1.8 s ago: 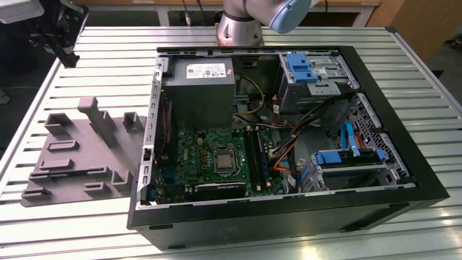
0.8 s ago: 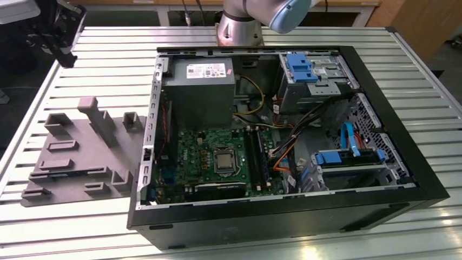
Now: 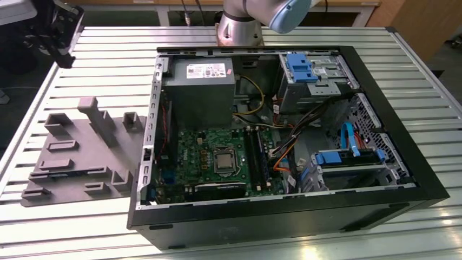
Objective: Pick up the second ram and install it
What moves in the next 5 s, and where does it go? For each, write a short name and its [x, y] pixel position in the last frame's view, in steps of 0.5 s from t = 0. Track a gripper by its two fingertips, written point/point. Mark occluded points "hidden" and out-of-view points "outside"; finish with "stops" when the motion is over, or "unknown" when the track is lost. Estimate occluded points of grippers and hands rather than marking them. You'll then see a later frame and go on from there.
gripper: [67, 68]/[67, 68] [66, 68]/[66, 68] [65, 69]/[64, 69] [64, 69]/[63, 69] [62, 70]/[62, 70] [61, 70]/[60, 70] [59, 71]/[59, 71] [58, 71]/[57, 71] [56, 72]/[56, 72] stops

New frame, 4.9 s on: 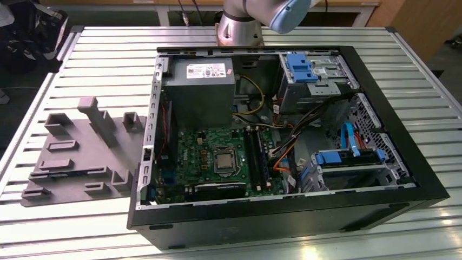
gripper: [54, 72]/[54, 72] [53, 73]/[53, 73] [52, 73]/[52, 73] [52, 73]/[52, 73] [52, 74]/[52, 74] [51, 76]/[51, 76] [50, 79]/[50, 79] [50, 81]/[49, 81] stops

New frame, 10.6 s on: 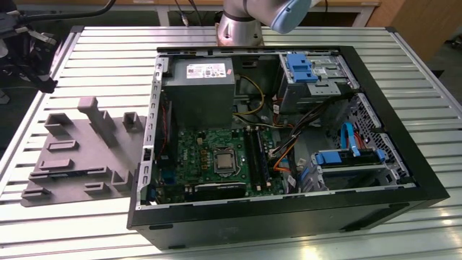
gripper: [50, 93]/[50, 93] [50, 93]/[50, 93] [50, 94]/[50, 94] [50, 96]/[50, 96] [50, 98]/[50, 98] [50, 100]/[50, 100] [50, 102]/[50, 102] [50, 104]/[49, 104] [49, 105]/[49, 105] stops

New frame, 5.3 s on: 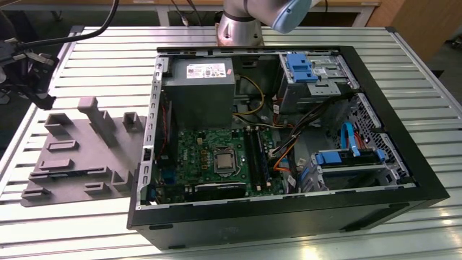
gripper: [48, 109]/[48, 109] [48, 111]/[48, 111] [48, 112]/[47, 112] [47, 113]/[47, 113] [47, 114]/[47, 114] [47, 115]/[47, 115] [47, 116]/[46, 116] [47, 117]/[46, 117] [46, 119]/[46, 119] [46, 121]/[46, 121] [46, 123]/[46, 123]

